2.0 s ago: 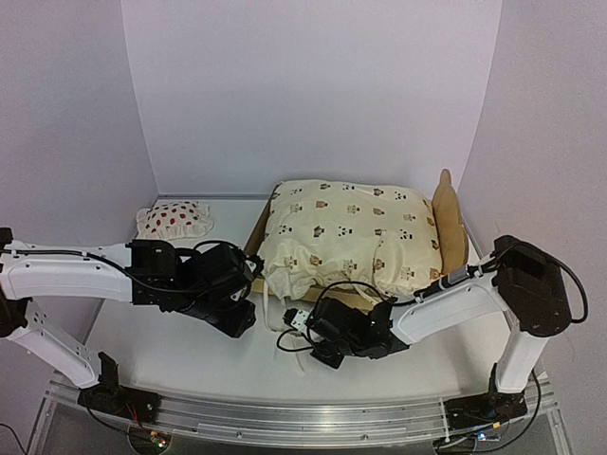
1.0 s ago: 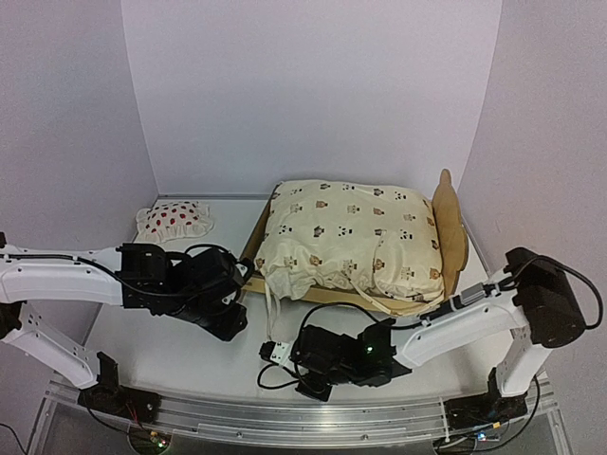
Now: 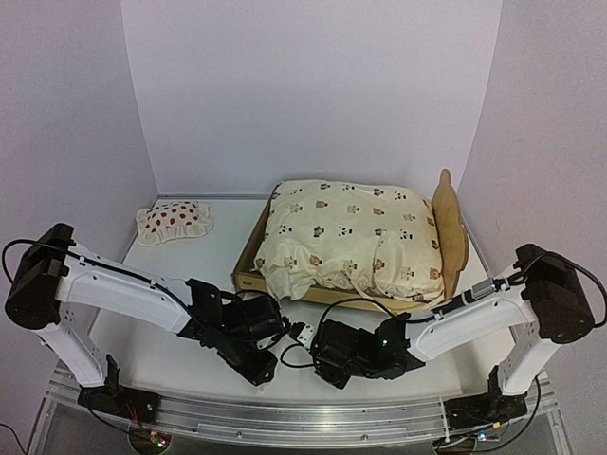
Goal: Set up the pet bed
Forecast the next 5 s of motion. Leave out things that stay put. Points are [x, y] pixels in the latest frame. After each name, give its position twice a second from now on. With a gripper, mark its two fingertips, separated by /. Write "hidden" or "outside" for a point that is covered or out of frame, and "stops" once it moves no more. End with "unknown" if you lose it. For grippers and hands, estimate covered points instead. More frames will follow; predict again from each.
robot's left gripper: [257, 369]/[271, 379] [261, 378]/[262, 378] [250, 358]/[250, 358] [234, 346]/[234, 346] [246, 344]/[246, 344] [257, 366]/[270, 374] [233, 353]/[251, 363] [215, 358]/[232, 366] [223, 368]/[223, 369] [224, 366]/[224, 366] [226, 365]/[226, 365]
robot's right gripper: [322, 357]/[322, 357] [320, 356]/[320, 356] [283, 366]/[283, 366] [235, 352]/[238, 349] [271, 372]/[283, 358] [297, 332]/[314, 322] [291, 322]/[307, 313] [284, 326]/[300, 317] [283, 326]/[299, 317] [274, 324]/[290, 314] [266, 312]/[284, 304]

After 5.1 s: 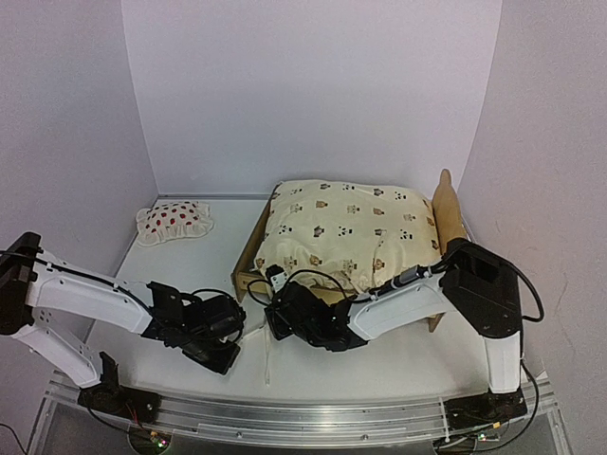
robot's left gripper: [228, 363]/[228, 363] [228, 362]/[228, 362] [245, 330]/[245, 330] [258, 298]/[258, 298] [269, 296]/[269, 296] [272, 295]/[272, 295] [272, 296]/[272, 296] [264, 300]/[264, 300] [259, 304]/[259, 304] [271, 310]/[271, 310] [279, 309]/[279, 309]
robot's right gripper: [267, 310]/[285, 303] [270, 302]/[272, 301] [272, 308]/[272, 308] [271, 313]/[272, 312] [270, 313]/[273, 311] [287, 313]/[294, 307] [288, 308]/[294, 302] [278, 307]/[283, 302] [282, 305]/[282, 305] [278, 306]/[278, 306] [274, 312]/[274, 312]

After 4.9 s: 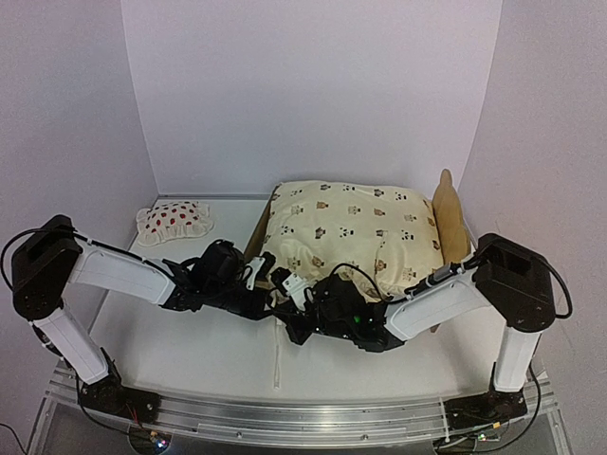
robot's left gripper: [279, 309]/[279, 309] [282, 310]/[282, 310] [285, 310]/[285, 310] [285, 311]/[285, 311] [285, 311]/[285, 311] [285, 309]/[285, 309] [285, 308]/[285, 308] [286, 305]/[286, 305] [286, 302]/[286, 302] [274, 300]/[287, 300] [260, 308]/[276, 313]
robot's right gripper: [274, 311]/[274, 311] [276, 323]/[279, 320] [287, 315]/[296, 307] [299, 314]/[305, 308] [294, 319]/[301, 311] [287, 312]/[295, 302] [282, 313]/[292, 301] [281, 311]/[289, 300] [281, 305]/[285, 300] [286, 300]/[286, 300] [292, 299]/[292, 299]

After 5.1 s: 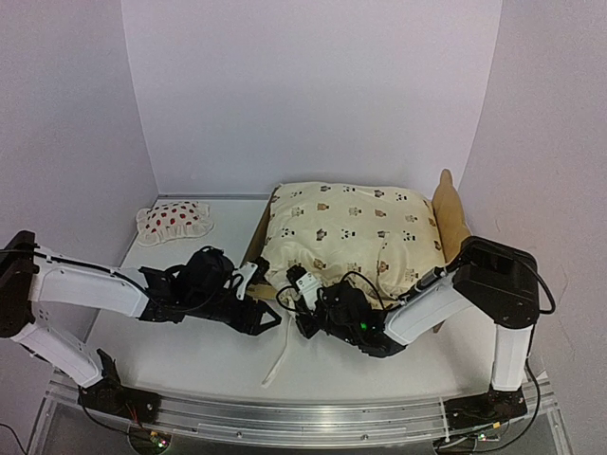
robot's left gripper: [264, 314]/[280, 321] [281, 334]/[296, 342] [286, 335]/[296, 341] [281, 338]/[281, 338] [267, 331]/[267, 331] [244, 301]/[244, 301] [241, 295]/[241, 295] [230, 291]/[240, 293] [229, 246]/[255, 251] [236, 260]/[255, 265] [244, 264]/[250, 266]
robot's right gripper: [292, 298]/[292, 298] [294, 302]/[294, 302] [297, 304]/[297, 304] [301, 300]/[301, 300] [322, 306]/[322, 306] [335, 302]/[335, 302] [364, 299]/[364, 299] [356, 321]/[376, 306] [408, 249]/[447, 236] [461, 218]/[502, 211] [459, 242]/[470, 242]

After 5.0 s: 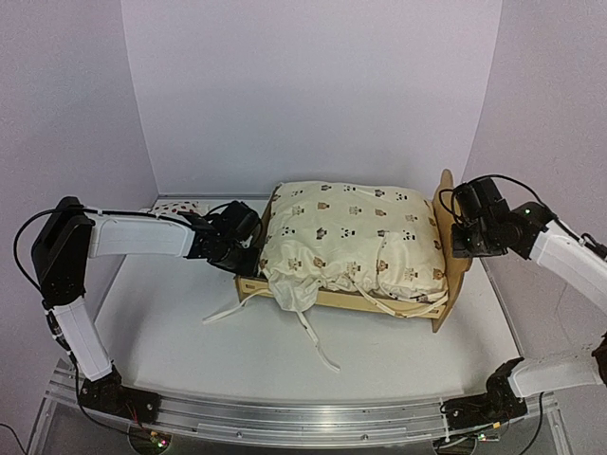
cream bear-print cushion: [353, 242] [337, 239] [322, 239] [322, 239] [321, 239] [313, 240] stops
wooden pet bed frame: [356, 253] [339, 250] [324, 249] [324, 249] [324, 249] [318, 249] stops
robot's left gripper: [244, 264]/[251, 266] [224, 270]/[231, 271] [204, 247]/[224, 250] [231, 255]/[249, 259] [229, 253]/[229, 253] [211, 248]/[212, 249] [234, 209]/[258, 218] [276, 221]/[295, 229] [250, 234]/[267, 240] [248, 236]/[264, 242] [252, 239]/[267, 244]
robot's right gripper: [459, 241]/[473, 241] [439, 234]/[442, 235] [425, 232]/[428, 232] [425, 232]/[428, 232] [425, 232]/[429, 232] [422, 232]/[425, 232] [413, 244]/[436, 242] [369, 236]/[386, 232] [337, 284]/[353, 278] [391, 283]/[416, 289] [373, 293]/[399, 301]

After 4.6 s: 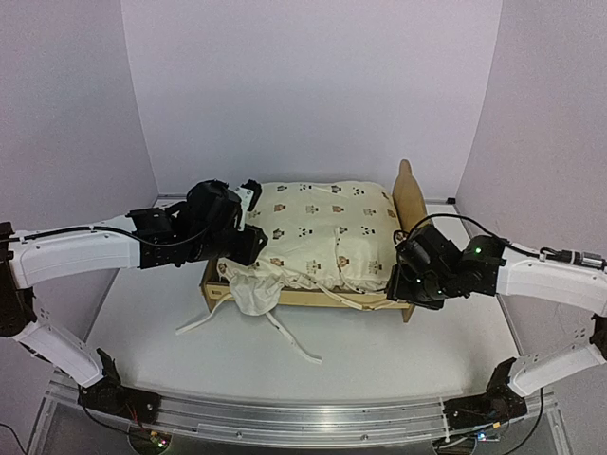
cream bear-print cushion: [314, 240] [314, 240] [314, 240] [314, 240] [314, 240] [314, 240] [314, 240] [310, 237] [305, 235] [303, 233] [298, 229]
robot's left gripper: [250, 237]/[266, 242] [252, 242]/[267, 247] [254, 242]/[269, 247] [256, 246]/[270, 251] [284, 246]/[298, 253] [332, 240]/[348, 254] [348, 254]/[357, 264] [346, 252]/[346, 252] [327, 208]/[327, 208] [321, 213]/[321, 213] [305, 191]/[305, 191]
robot's right gripper: [388, 288]/[414, 294] [372, 291]/[396, 299] [373, 284]/[393, 291] [376, 277]/[384, 279] [391, 269]/[391, 269] [403, 290]/[403, 290] [401, 289]/[401, 289] [392, 262]/[392, 262] [387, 230]/[387, 230] [385, 239]/[385, 239] [385, 228]/[385, 228]

